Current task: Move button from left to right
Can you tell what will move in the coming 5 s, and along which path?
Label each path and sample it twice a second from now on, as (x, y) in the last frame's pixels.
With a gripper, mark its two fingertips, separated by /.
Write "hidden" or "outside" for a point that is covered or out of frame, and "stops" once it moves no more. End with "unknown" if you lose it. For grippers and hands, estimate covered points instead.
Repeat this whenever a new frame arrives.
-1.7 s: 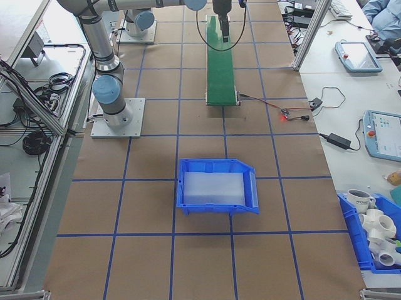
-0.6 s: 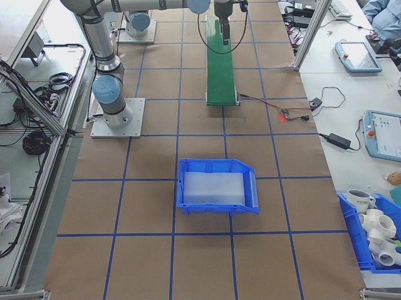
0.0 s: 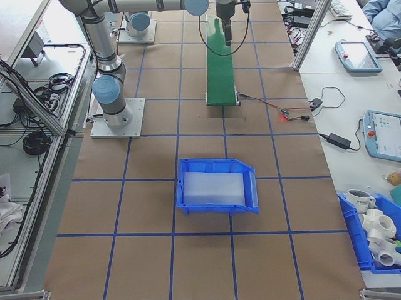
robot gripper: (228, 46)/(228, 44) (228, 46)/(228, 44) (230, 49)/(230, 47) (235, 55)/(235, 53) (240, 62)/(240, 59) (241, 68)/(241, 65) (235, 73)/(236, 71) (232, 76)/(233, 73) (231, 77)/(232, 75) (230, 79)/(231, 76) (230, 82)/(231, 79)

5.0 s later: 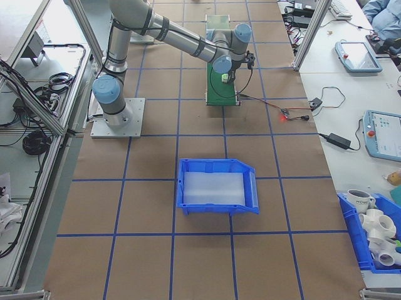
small push button: (225, 77) (228, 96) (231, 115) (234, 134) (230, 152) (226, 170) (223, 181) stops
robot gripper: (230, 82)/(231, 79) (234, 101)/(236, 98) (238, 120)/(242, 117) (242, 139)/(247, 136) (238, 158)/(242, 155) (234, 177)/(238, 174) (229, 174)/(232, 172) (224, 137)/(225, 134) (221, 102)/(221, 99) (222, 70)/(222, 68) (223, 54)/(223, 51)

